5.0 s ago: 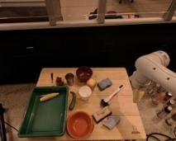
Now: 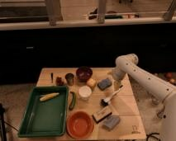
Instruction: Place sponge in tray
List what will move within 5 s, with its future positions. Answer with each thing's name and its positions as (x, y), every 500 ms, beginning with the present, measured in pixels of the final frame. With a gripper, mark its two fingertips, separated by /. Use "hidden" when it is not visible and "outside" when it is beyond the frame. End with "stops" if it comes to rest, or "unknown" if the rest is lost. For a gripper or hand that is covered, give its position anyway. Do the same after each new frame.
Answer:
blue sponge: (105, 84) (105, 84) (105, 84) (105, 84) (105, 84) (105, 84) (105, 84) (103, 84) (105, 83) (107, 82) (108, 81)
robot's right gripper: (117, 89)/(110, 75) (116, 90)/(109, 75) (115, 89)/(107, 75) (113, 89)/(104, 75) (111, 89)/(102, 76) (109, 88)/(100, 75) (109, 88)/(100, 76) (109, 89)/(102, 78) (107, 85)/(105, 82) (107, 83)/(107, 82) (112, 81)/(111, 80)

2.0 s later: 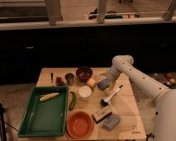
blue sponge: (105, 84) (105, 84) (105, 84) (103, 84) (105, 83) (107, 82) (108, 81) (105, 83) (102, 84) (100, 86) (97, 87)
robot's right gripper: (111, 89)/(102, 76) (109, 88)/(100, 75) (109, 88)/(100, 76) (109, 89)/(102, 78) (107, 85)/(105, 82) (107, 83)/(107, 82) (112, 81)/(111, 80) (113, 79)/(113, 78) (114, 77)/(113, 76) (111, 78)/(110, 78) (108, 81)/(108, 80)

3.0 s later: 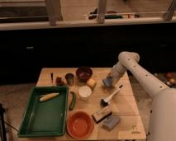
blue sponge: (108, 81) (105, 83) (102, 84) (100, 86) (97, 87) (94, 88) (91, 90) (88, 91) (85, 93) (82, 94) (79, 95)
robot's right gripper: (112, 81)/(111, 80) (113, 79)/(113, 78) (114, 77)/(113, 76) (111, 78)/(110, 78) (108, 81)/(108, 80) (105, 83)/(105, 82) (102, 85)/(101, 84) (97, 87)/(96, 86) (92, 89)/(90, 89) (85, 91)/(84, 90) (80, 92)/(78, 92)

